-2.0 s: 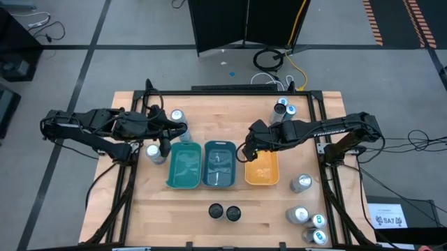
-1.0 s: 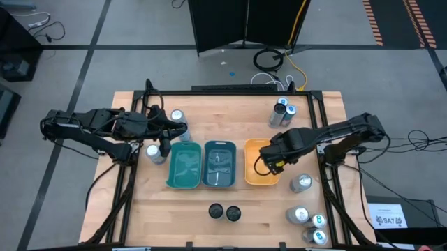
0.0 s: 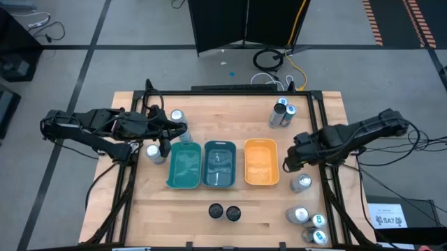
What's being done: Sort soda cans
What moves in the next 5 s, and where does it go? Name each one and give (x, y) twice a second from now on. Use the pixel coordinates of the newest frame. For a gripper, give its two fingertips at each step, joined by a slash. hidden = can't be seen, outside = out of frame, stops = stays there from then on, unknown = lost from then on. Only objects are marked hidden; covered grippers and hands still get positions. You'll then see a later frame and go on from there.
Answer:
silver soda can: (301, 183) (301, 183) (301, 183) (301, 183) (301, 183) (301, 183) (301, 180) (298, 166) (285, 151) (272, 146) (267, 147)
robot's right gripper: (294, 167)/(311, 160) (293, 174)/(310, 167) (292, 179)/(309, 173) (295, 186)/(312, 179) (295, 186)/(312, 179) (298, 185)/(309, 180) (298, 184)/(310, 179) (300, 166)/(312, 161) (287, 154)/(299, 149) (270, 151)/(282, 145) (265, 150)/(276, 143)

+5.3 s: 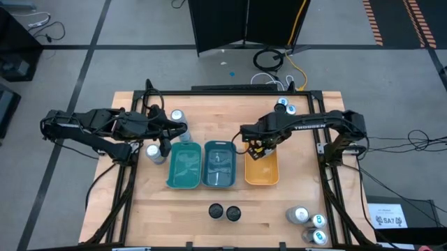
robot's right gripper: (263, 151)/(273, 143) (263, 152)/(272, 144) (263, 153)/(272, 144) (262, 154)/(272, 144) (263, 154)/(272, 144) (263, 154)/(272, 144) (262, 154)/(272, 144) (262, 155)/(273, 143) (262, 153)/(274, 141) (263, 139)/(277, 129) (267, 129)/(283, 120)

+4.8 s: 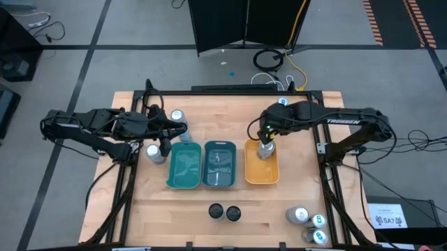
robot's left gripper: (184, 125)/(186, 130) (184, 125)/(186, 130) (184, 125)/(186, 130) (184, 125)/(186, 129) (184, 125)/(186, 129) (184, 124)/(186, 129) (182, 119)/(187, 128) (180, 117)/(188, 131) (171, 115)/(183, 123) (176, 121)/(187, 130) (176, 123)/(187, 133)
robot's right gripper: (265, 132)/(280, 123) (286, 123)/(304, 117) (287, 140)/(303, 137) (285, 151)/(301, 148) (284, 150)/(300, 148) (283, 149)/(298, 147) (282, 149)/(298, 146) stops

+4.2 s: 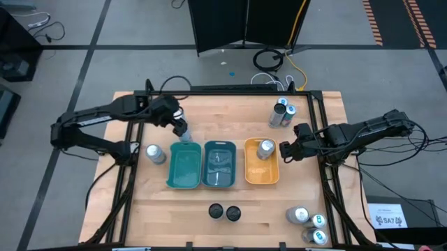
robot's left gripper: (174, 116)/(185, 125) (175, 123)/(187, 132) (176, 124)/(187, 134) (175, 126)/(186, 134) (176, 127)/(185, 133) (177, 127)/(185, 134) (177, 127)/(186, 133) stops

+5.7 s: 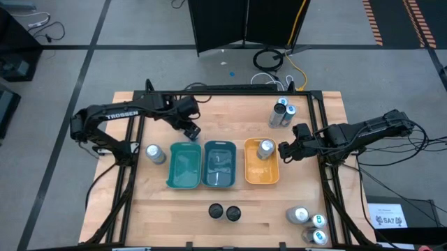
silver can with black top: (191, 130) (203, 123) (215, 135) (217, 143) (222, 146) (226, 148) stops
robot's left gripper: (184, 124)/(192, 131) (194, 116)/(203, 123) (204, 126)/(210, 136) (211, 137)/(216, 148) (217, 140)/(222, 151) (221, 142)/(226, 153) (222, 144)/(227, 155) (221, 141)/(227, 152) (221, 141)/(227, 152) (220, 139)/(227, 153) (216, 137)/(223, 151)

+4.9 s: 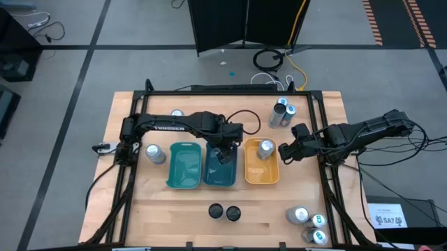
robot's left gripper: (217, 137)/(224, 151) (208, 125)/(216, 140) (183, 125)/(193, 137) (162, 117)/(173, 129) (165, 116)/(176, 128) (177, 116)/(188, 126) (172, 113)/(185, 120) (169, 108)/(182, 114) (171, 109)/(183, 116) (171, 115)/(183, 122) (170, 117)/(181, 122)

